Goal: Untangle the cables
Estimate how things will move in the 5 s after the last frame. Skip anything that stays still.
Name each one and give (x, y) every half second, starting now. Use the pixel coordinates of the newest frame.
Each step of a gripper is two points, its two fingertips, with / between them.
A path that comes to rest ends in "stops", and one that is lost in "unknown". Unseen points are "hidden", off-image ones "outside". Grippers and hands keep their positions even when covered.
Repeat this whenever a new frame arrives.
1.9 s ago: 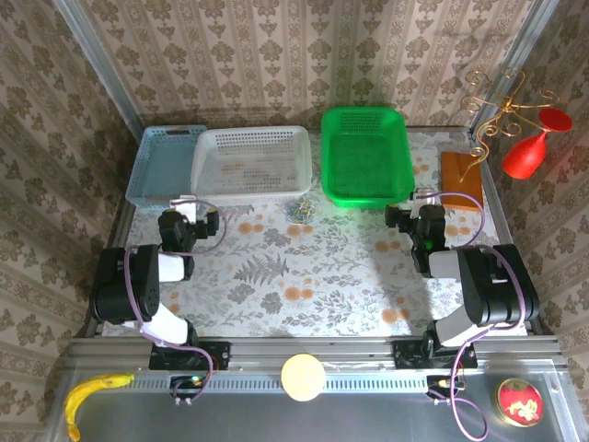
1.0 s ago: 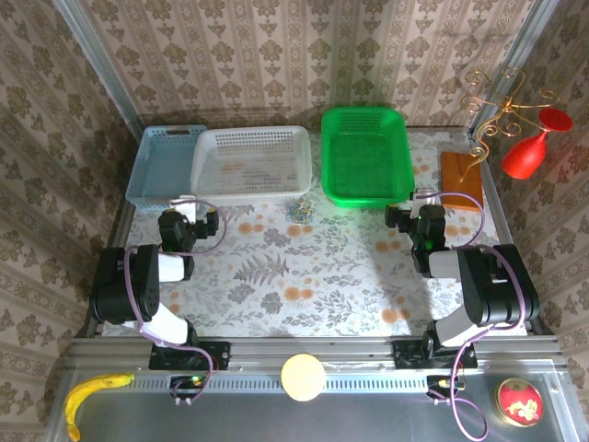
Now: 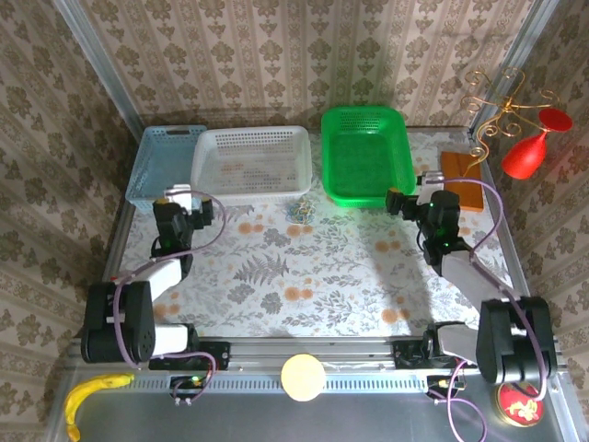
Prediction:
tangled cable bundle: (301, 212) (301, 212) (301, 212) (301, 212) (301, 212) (308, 226) (316, 241) stops
blue cable: (299, 213) (299, 213) (299, 213) (299, 213) hidden hidden (314, 242) stops
yellow cable: (303, 212) (303, 212) (303, 212) (303, 212) hidden hidden (318, 241) stops
white cable: (302, 211) (302, 211) (302, 211) (302, 211) hidden hidden (318, 239) stops
robot's left gripper: (169, 200)/(203, 198) (170, 190)/(206, 186) (213, 208)/(247, 207) (219, 212)/(251, 209) (219, 209)/(251, 206) (223, 209)/(254, 206) (248, 225)/(278, 226) (283, 221)/(313, 229) (288, 222)/(317, 231) (287, 223)/(315, 233) (273, 237)/(301, 247)
robot's right gripper: (394, 190)/(427, 189) (367, 203)/(392, 209) (308, 228)/(329, 226) (297, 216)/(318, 214) (300, 215)/(308, 214) (318, 241)/(324, 239) (328, 228)/(351, 230) (340, 230)/(354, 236) (335, 229)/(343, 234) (331, 226)/(336, 229) (325, 225)/(325, 226)

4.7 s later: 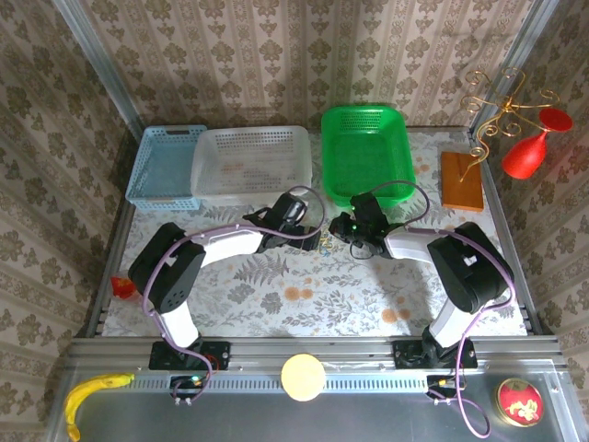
tangled cable bundle: (318, 241) (315, 241) (312, 241) (308, 240) (304, 240) (298, 238) (294, 240) (292, 243) (305, 227) (345, 243) (337, 248)
blue cable: (315, 242) (314, 245) (313, 247) (309, 245) (305, 244) hidden hidden hidden (303, 230) (348, 244) (339, 248)
yellow cable: (319, 240) (316, 241) (312, 241) (308, 240) (304, 240) (298, 238) (294, 240) (292, 243) (305, 226) (343, 243) (335, 247)
white cable: (319, 239) (316, 238) (313, 236) (309, 235) (305, 234) (299, 233) (299, 219) (303, 200) (313, 184) (327, 215) (314, 236)
robot's left gripper: (285, 226)/(313, 235) (264, 235)/(293, 244) (268, 223)/(297, 232) (274, 238)/(301, 251) (290, 231)/(314, 247) (296, 230)/(312, 241) (293, 240)/(298, 243) (292, 240)/(297, 244) (286, 248)/(297, 254) (282, 241)/(299, 250) (278, 232)/(299, 243)
robot's right gripper: (332, 227)/(332, 228) (320, 223)/(321, 223) (320, 226)/(320, 226) (321, 224)/(321, 225) (312, 223)/(312, 223) (305, 227)/(306, 227) (302, 207)/(302, 207) (317, 164)/(317, 164) (328, 135)/(329, 135) (326, 172)/(326, 172) (312, 215)/(312, 215)

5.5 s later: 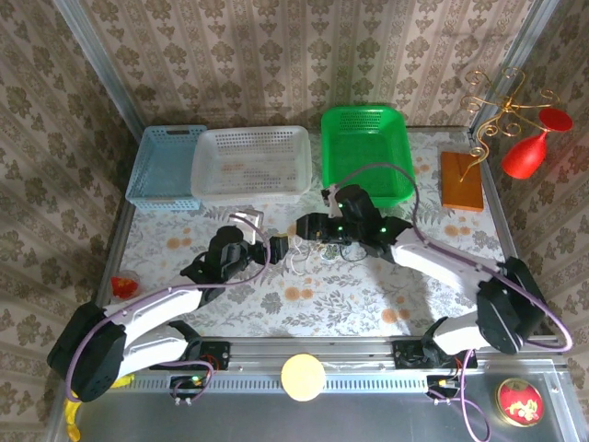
blue cable: (330, 252) (335, 250) (335, 250) (335, 248) (334, 243) (328, 224) (328, 199) (338, 162) (342, 157) (347, 152) (351, 151)
white cable: (303, 256) (332, 276) (332, 276) (332, 277) (332, 278) stops
robot's left gripper: (257, 227)/(284, 235) (257, 229)/(285, 236) (274, 227)/(302, 239) (296, 220)/(322, 234) (302, 225)/(326, 238) (297, 233)/(320, 246) (295, 234)/(319, 247) (295, 235)/(318, 247) (293, 237)/(316, 250) (289, 223)/(314, 235) (268, 212)/(296, 222)
robot's right gripper: (298, 227)/(314, 229) (341, 230)/(356, 234) (348, 235)/(357, 239) (347, 237)/(347, 237) (336, 232)/(337, 233) (330, 194)/(330, 194) (337, 157)/(338, 157) (365, 97)/(366, 97) (385, 70)/(386, 70) (364, 84)/(365, 84) (365, 81)/(366, 81)

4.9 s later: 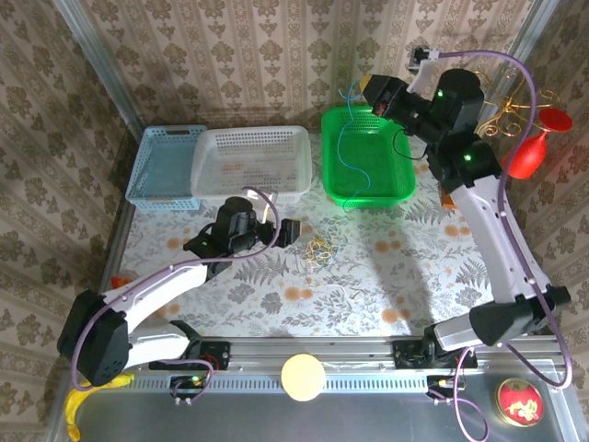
blue cable: (351, 147) (351, 165) (351, 175) stops
yellow cable: (318, 249) (318, 249) (318, 249) (318, 249) (318, 249) (318, 249) (320, 246) (322, 243) (323, 231) (321, 186) (327, 187)
robot's left gripper: (270, 212)/(298, 222) (266, 214)/(294, 223) (267, 216)/(295, 224) (268, 221)/(296, 229) (274, 235)/(301, 245) (284, 240)/(310, 253) stops
robot's right gripper: (364, 80)/(365, 80) (360, 107)/(360, 107) (347, 128)/(363, 133) (336, 162)/(351, 165) (340, 237)/(351, 241) (333, 239)/(341, 243) (330, 235)/(338, 238) (333, 236)/(333, 237) (331, 203)/(332, 203) (338, 153)/(339, 153) (345, 148)/(346, 148)

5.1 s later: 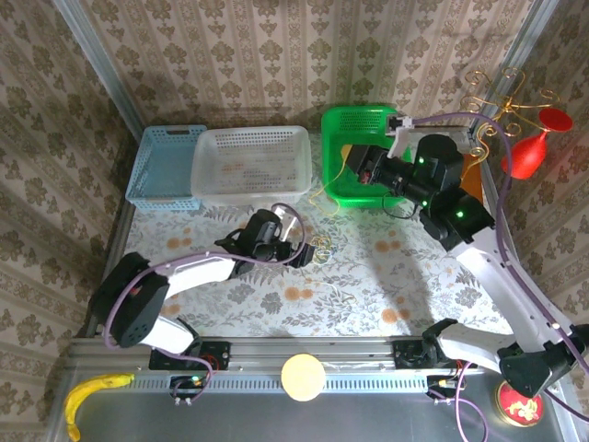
yellow cable: (329, 189) (296, 172) (279, 168) (273, 174) stops
robot's left gripper: (285, 236)/(310, 249) (248, 227)/(277, 234) (235, 225)/(265, 227) (235, 224)/(264, 225) (254, 227)/(281, 229) (272, 238)/(300, 243) (276, 242)/(303, 248) (278, 240)/(305, 247) (283, 232)/(310, 239) (283, 233)/(310, 241) (282, 240)/(308, 249)
robot's right gripper: (344, 149)/(344, 149) (319, 140)/(319, 141) (269, 128)/(277, 130) (276, 154)/(289, 155) (311, 215)/(323, 215) (327, 242)/(338, 243) (327, 236)/(336, 237) (326, 237)/(334, 237) (324, 236)/(327, 237) (324, 234)/(333, 235) (323, 244)/(330, 245)

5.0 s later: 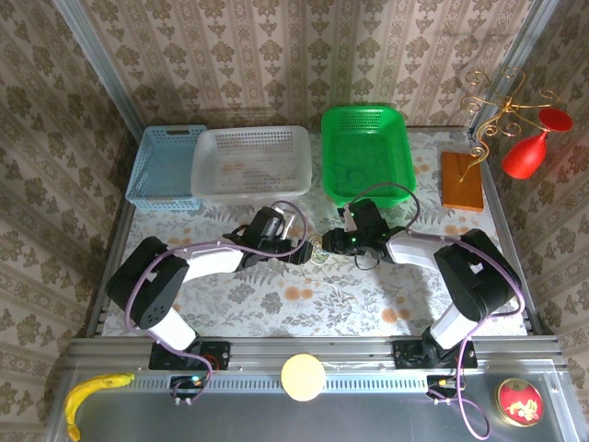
tangled cable bundle: (318, 250) (318, 250) (325, 254) (322, 255) (317, 254) (309, 245) (303, 250) (301, 255) (301, 257) (304, 256) (306, 255)
white cable: (325, 279) (325, 279) (329, 282) (329, 283) (326, 280) (319, 274) (321, 273) (332, 282) (339, 292) (342, 292) (346, 292)
robot's left gripper: (282, 240)/(308, 249) (281, 242)/(307, 251) (281, 242)/(307, 251) (276, 241)/(302, 252) (291, 240)/(313, 254) (297, 239)/(318, 254) (305, 244)/(309, 247) (299, 258)/(302, 260) (294, 255)/(309, 264) (286, 238)/(308, 252) (261, 224)/(287, 229)
robot's right gripper: (323, 244)/(330, 245) (325, 235)/(325, 235) (329, 228)/(329, 228) (324, 241)/(325, 241) (317, 235)/(317, 235) (308, 227)/(308, 227) (304, 222)/(305, 222) (330, 189)/(330, 189) (331, 222)/(332, 223) (329, 228)/(338, 231) (317, 228)/(330, 228)

